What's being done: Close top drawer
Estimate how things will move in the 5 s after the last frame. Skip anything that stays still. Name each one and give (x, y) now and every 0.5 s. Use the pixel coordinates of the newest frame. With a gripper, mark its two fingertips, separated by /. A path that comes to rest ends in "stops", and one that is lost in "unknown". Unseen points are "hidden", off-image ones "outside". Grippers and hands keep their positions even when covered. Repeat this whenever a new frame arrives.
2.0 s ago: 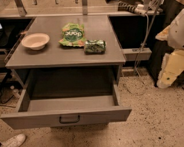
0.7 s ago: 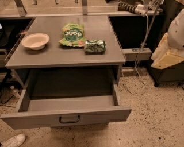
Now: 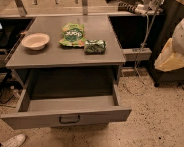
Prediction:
yellow-fingered robot gripper: (155, 64)/(156, 67) (152, 79)/(154, 82) (150, 94)/(151, 97) (142, 108)/(144, 112) (126, 122)/(128, 127) (124, 124)/(126, 128) (117, 128)/(118, 132) (109, 125)/(110, 129) (104, 121)/(104, 124) (101, 117)/(102, 121) (100, 116)/(101, 119)

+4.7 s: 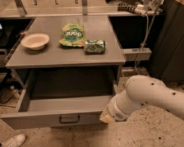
gray top drawer: (69, 99) (69, 99) (69, 99) (69, 95) (70, 91) (70, 88) stops
yellow-fingered robot gripper: (100, 116)/(101, 119) (100, 116)/(101, 119) (101, 116)/(101, 119) (102, 111)/(101, 125) (104, 107)/(100, 130) (105, 105)/(100, 131) (102, 111)/(100, 123) (99, 111)/(99, 114) (98, 102)/(98, 105) (98, 100)/(98, 103) (98, 99)/(98, 102)

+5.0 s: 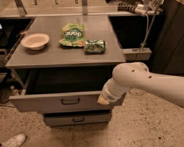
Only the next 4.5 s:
gray top drawer: (70, 88) (70, 88) (70, 85) (71, 81) stops
yellow-fingered robot gripper: (98, 99)/(98, 102) (99, 97)/(97, 107) (101, 94)/(97, 110) (103, 89)/(97, 113) (101, 92)/(97, 109) (96, 94)/(95, 100) (92, 92)/(91, 94) (89, 89)/(89, 92) (89, 89)/(89, 92) (90, 86)/(89, 96)

